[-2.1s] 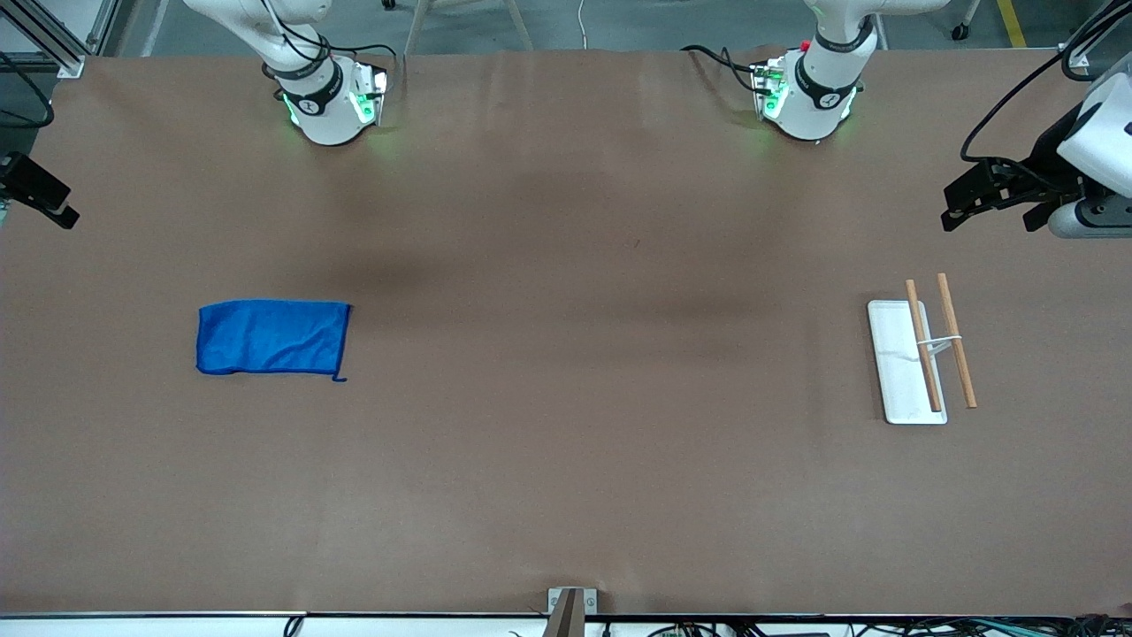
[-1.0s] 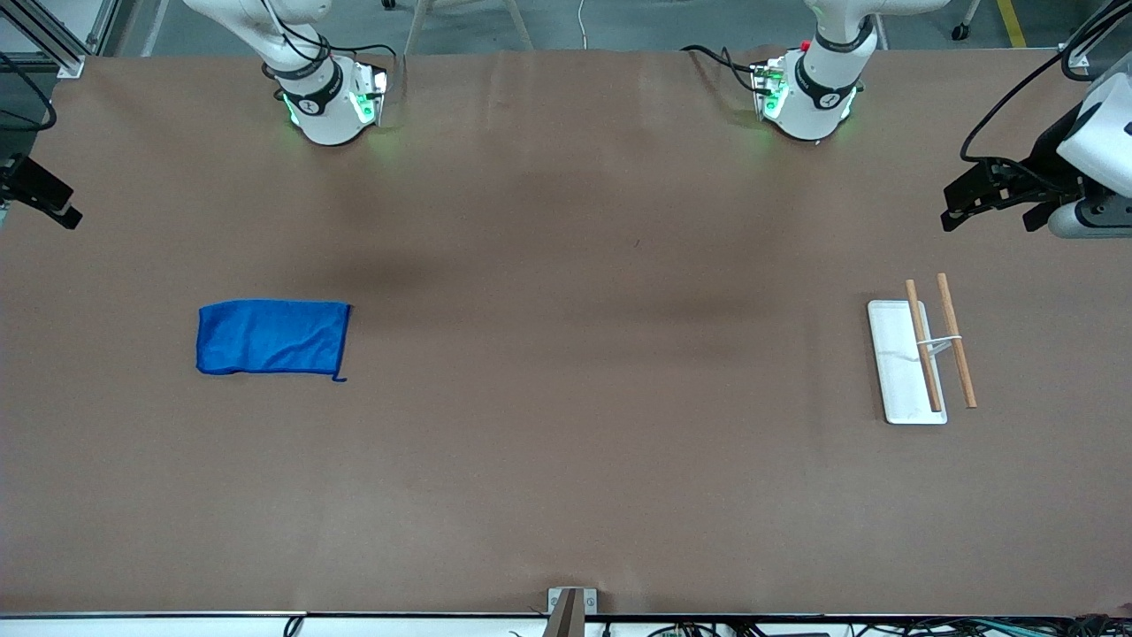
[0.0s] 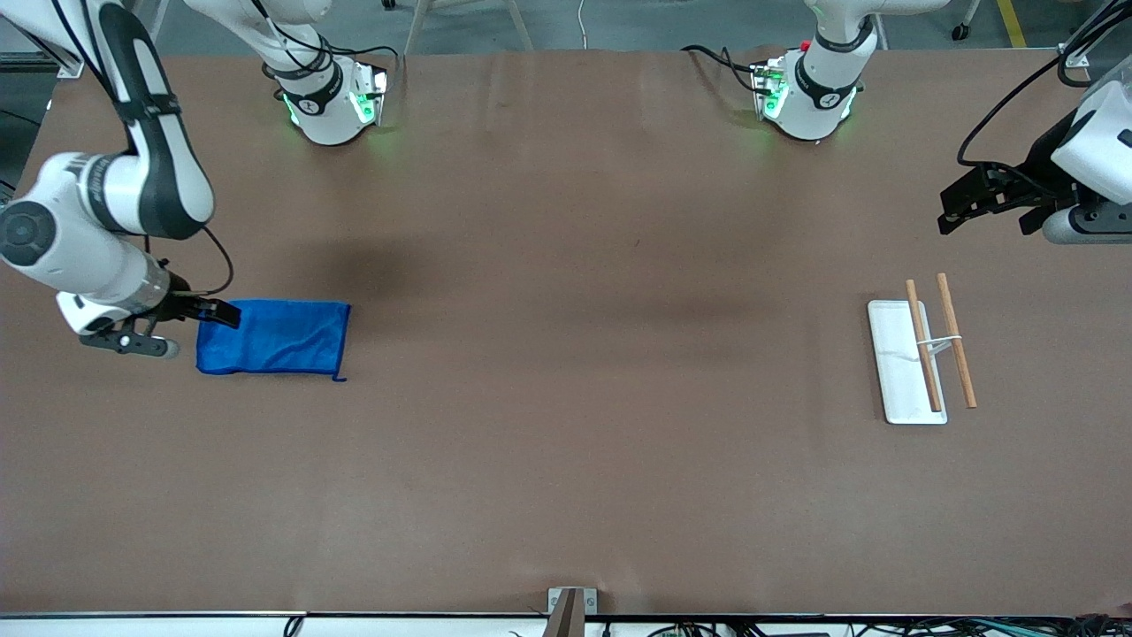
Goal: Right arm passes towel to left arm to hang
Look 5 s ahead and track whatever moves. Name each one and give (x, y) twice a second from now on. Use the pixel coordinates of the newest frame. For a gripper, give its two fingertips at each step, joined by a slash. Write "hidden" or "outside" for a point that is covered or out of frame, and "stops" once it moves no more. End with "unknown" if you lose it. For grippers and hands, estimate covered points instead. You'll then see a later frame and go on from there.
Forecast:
blue towel: (272, 338) (272, 338) (272, 338) (273, 338) (291, 337) (347, 332) (438, 326) (568, 297) (649, 235) (677, 203) (689, 196)
robot's left gripper: (944, 228)/(1018, 228) (943, 229)/(1017, 229) (943, 229)/(1017, 229) (943, 229)/(1017, 229) (943, 229)/(1017, 229) (943, 229)/(1017, 230) (939, 230)/(1013, 231) (902, 227)/(971, 232) (835, 235)/(890, 250) (771, 217)/(803, 244) (742, 205)/(752, 233)
robot's right gripper: (185, 315)/(234, 323) (217, 339)/(262, 342) (227, 342)/(270, 344) (241, 343)/(263, 344) (252, 340)/(255, 340) (281, 336)/(285, 336) (431, 324)/(434, 323) (571, 295)/(574, 295) (649, 229)/(652, 229) (685, 197)/(686, 196) (696, 189)/(697, 188)

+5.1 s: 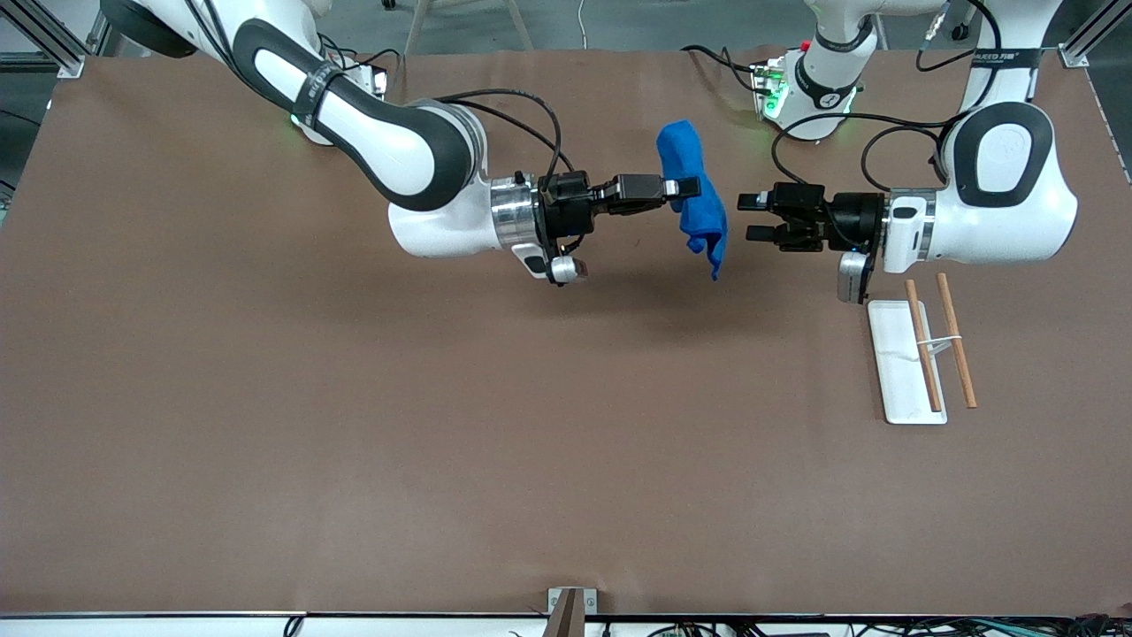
blue towel: (692, 195) (693, 193) (696, 189) (706, 178) (715, 168) (720, 174) (734, 209) (755, 251) (783, 259) (842, 276) (900, 299)
robot's left gripper: (738, 202)/(745, 230) (740, 187)/(727, 220) (745, 188)/(723, 220) (737, 199)/(710, 230) (729, 199)/(708, 220) (731, 205)/(729, 207) (758, 204)/(757, 205) (779, 202)/(779, 203) (819, 218)/(820, 219) (871, 242)/(873, 243) (943, 269)/(945, 270)
robot's right gripper: (698, 186)/(699, 185) (700, 184)/(700, 183) (703, 181)/(703, 180) (711, 172)/(711, 171) (723, 157)/(723, 156) (723, 165)/(723, 165) (704, 215)/(709, 212) (602, 315)/(619, 302) (455, 385)/(486, 371) (283, 398)/(337, 399) (83, 329)/(153, 342)

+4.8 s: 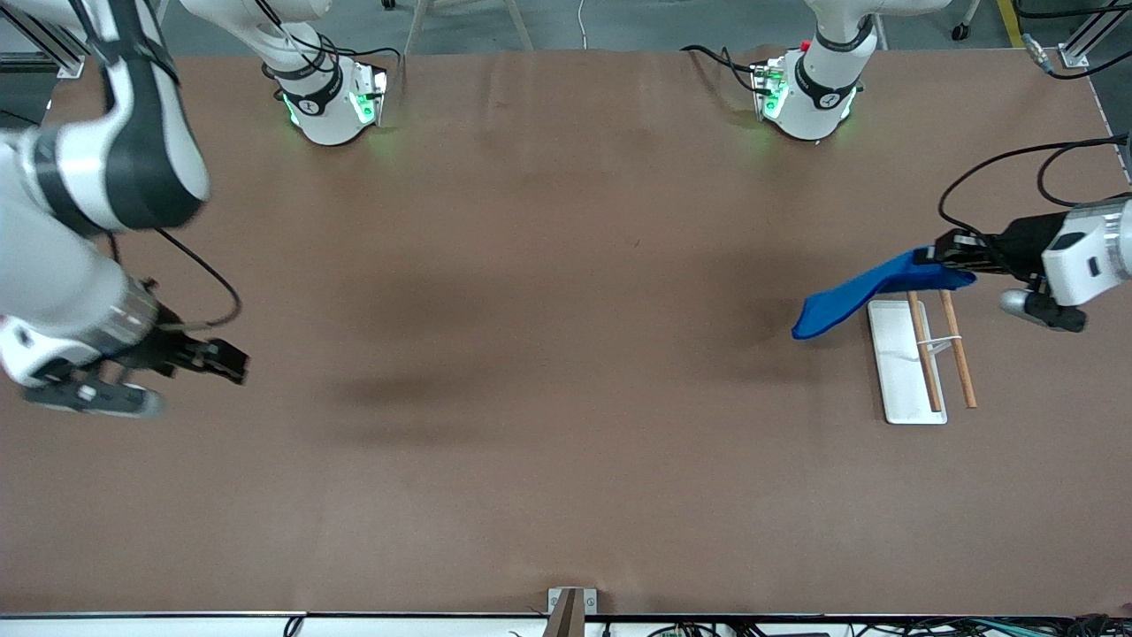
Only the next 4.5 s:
blue towel: (875, 290) (932, 311) (940, 321) (945, 330) (938, 336) (918, 336) stops
robot's left gripper: (913, 257)/(915, 258) (971, 283)/(973, 284) (1010, 303)/(1012, 304) (1023, 343)/(1025, 342) (1018, 353)/(1033, 352) (1042, 350)/(1092, 350) (980, 311)/(1045, 314) (959, 250)/(1030, 259) (985, 233)/(1064, 241) (977, 227)/(1055, 235)
robot's right gripper: (174, 370)/(238, 377) (8, 257)/(84, 272) outside/(62, 235) outside/(60, 246) outside/(49, 246) outside/(51, 246) outside/(51, 244) stops

